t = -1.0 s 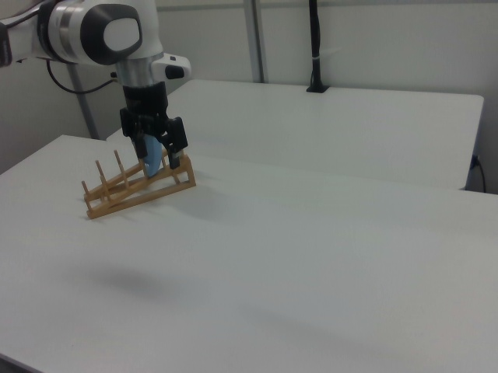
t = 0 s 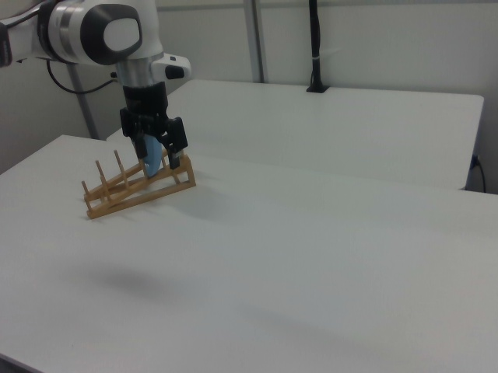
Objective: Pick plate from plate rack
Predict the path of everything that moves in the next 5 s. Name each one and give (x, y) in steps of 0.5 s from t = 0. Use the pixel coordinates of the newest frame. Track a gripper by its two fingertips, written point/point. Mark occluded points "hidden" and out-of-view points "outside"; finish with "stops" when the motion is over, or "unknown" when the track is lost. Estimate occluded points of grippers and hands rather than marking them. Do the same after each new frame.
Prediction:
blue plate: (149, 141) (149, 141) (149, 141) (149, 141) (149, 141) (149, 141) (149, 141) (149, 141) (149, 141) (150, 136) (151, 126)
wooden plate rack: (143, 179) (143, 179) (143, 179) (143, 179) (143, 179) (143, 179) (143, 179) (143, 179) (143, 179) (144, 172) (144, 166)
gripper: (176, 167)/(146, 158) (176, 168)/(146, 159) (177, 169)/(148, 160) (180, 174)/(151, 165) (180, 150)/(149, 144) (163, 103)/(135, 108) (155, 102)/(137, 113) (156, 99)/(141, 111) (159, 109)/(148, 120) (154, 111)/(153, 113) (155, 110)/(154, 111)

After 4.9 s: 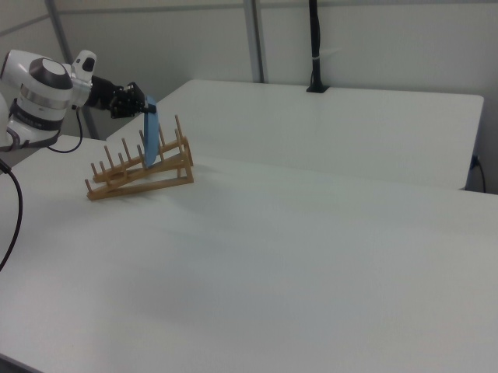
blue plate: (151, 131) (151, 111) (151, 94) (156, 127) (160, 160) (160, 184) (170, 207) (199, 242) (205, 247) (200, 251) (200, 252)
gripper: (155, 111)/(154, 112) (155, 106)/(154, 107) (157, 72)/(156, 73) (169, 86)/(168, 85) (194, 160)/(192, 159) (199, 184)/(198, 184) (206, 212)/(204, 211) (239, 240)/(237, 239) (251, 246)/(238, 244) (258, 218)/(224, 211) (207, 180)/(174, 173)

